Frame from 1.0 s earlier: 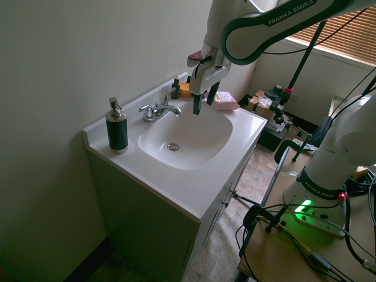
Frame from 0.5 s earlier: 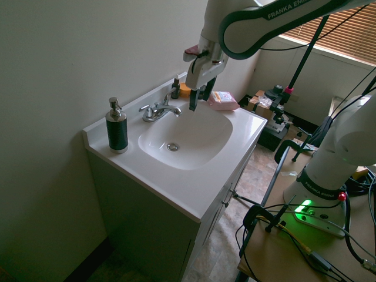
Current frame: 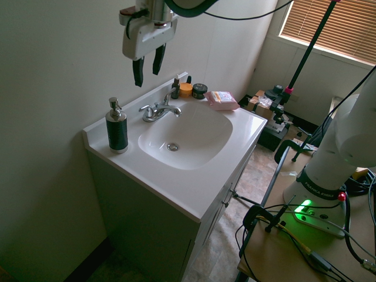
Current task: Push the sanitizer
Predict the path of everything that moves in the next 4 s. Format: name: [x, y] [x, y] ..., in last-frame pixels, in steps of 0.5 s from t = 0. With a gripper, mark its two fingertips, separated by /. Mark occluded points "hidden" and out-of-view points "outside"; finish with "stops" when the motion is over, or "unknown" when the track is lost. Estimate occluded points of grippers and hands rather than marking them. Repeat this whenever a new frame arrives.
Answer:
robot gripper: [139, 86]/[155, 74] [121, 88]/[132, 79] [113, 93]/[119, 89] [116, 98]/[118, 97] [114, 102]/[116, 100] [126, 91]/[128, 90] [138, 81]/[140, 80] [151, 73]/[154, 72] [189, 105]/[196, 100]

